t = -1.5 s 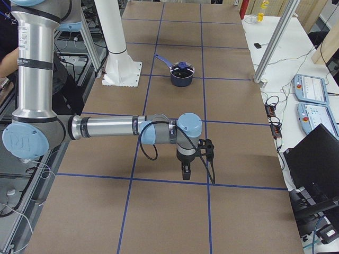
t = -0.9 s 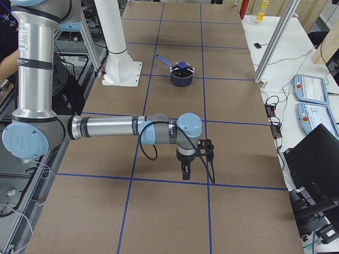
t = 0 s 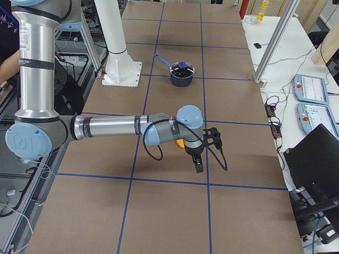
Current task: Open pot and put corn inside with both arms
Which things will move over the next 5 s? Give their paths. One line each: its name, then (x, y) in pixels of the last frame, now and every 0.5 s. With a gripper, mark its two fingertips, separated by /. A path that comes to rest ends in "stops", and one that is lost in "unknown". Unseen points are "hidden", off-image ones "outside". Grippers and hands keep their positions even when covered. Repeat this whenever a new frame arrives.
glass lid with blue knob: (182, 69) (182, 69) (182, 69) (182, 69) (182, 69) (182, 69) (182, 69) (182, 69) (182, 66) (182, 58) (183, 49)
robot's left gripper: outside outside (199, 3)/(197, 7) (196, 23)/(195, 26) (186, 40)/(186, 46) (179, 56)/(180, 63) (180, 61)/(181, 69) (181, 64)/(182, 71) (181, 65)/(182, 71) (180, 61)/(181, 66) (184, 44)/(183, 49)
robot's right gripper: (196, 151)/(201, 169) (202, 139)/(209, 155) (203, 132)/(208, 147) stops

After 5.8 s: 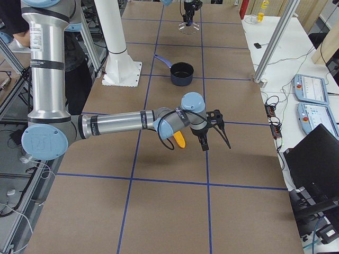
glass lid with blue knob: (189, 28) (183, 26) (180, 28) (179, 30) stops
robot's left gripper: (190, 25)/(186, 28) (182, 24)/(178, 26) (180, 26)/(176, 29) (180, 28)/(176, 30) (181, 27)/(175, 30) (185, 21)/(180, 24) (191, 6)/(187, 11) outside stops
robot's right gripper: (201, 133)/(205, 148) (201, 133)/(205, 149) (201, 133)/(206, 149) (201, 133)/(206, 149) (201, 133)/(206, 149) (201, 133)/(206, 149) (201, 133)/(206, 148) (201, 123)/(204, 138) (192, 120)/(191, 133) (189, 125)/(183, 136) (185, 129)/(178, 139)

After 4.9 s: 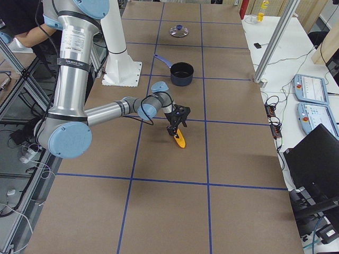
yellow corn cob: (179, 138) (180, 136) (182, 135) (184, 122) (186, 102) (188, 81) (187, 73) (182, 73) hidden hidden hidden
robot's right gripper: (186, 127)/(179, 138) (184, 134)/(177, 143) (183, 135)/(179, 140) (187, 128)/(185, 133) (194, 108)/(195, 113) (194, 79)/(195, 84) (188, 67)/(188, 71) (185, 64)/(185, 70) (195, 62)/(195, 71) (220, 79)/(223, 90) (231, 110)/(237, 124)

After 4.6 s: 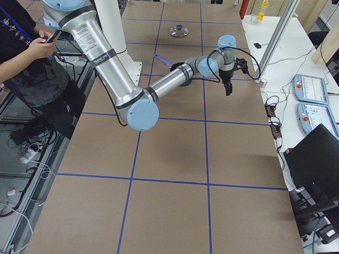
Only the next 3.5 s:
robot's right gripper: (224, 84)/(227, 95) (229, 118)/(236, 132) (205, 159)/(210, 177) (190, 172)/(192, 191) stops

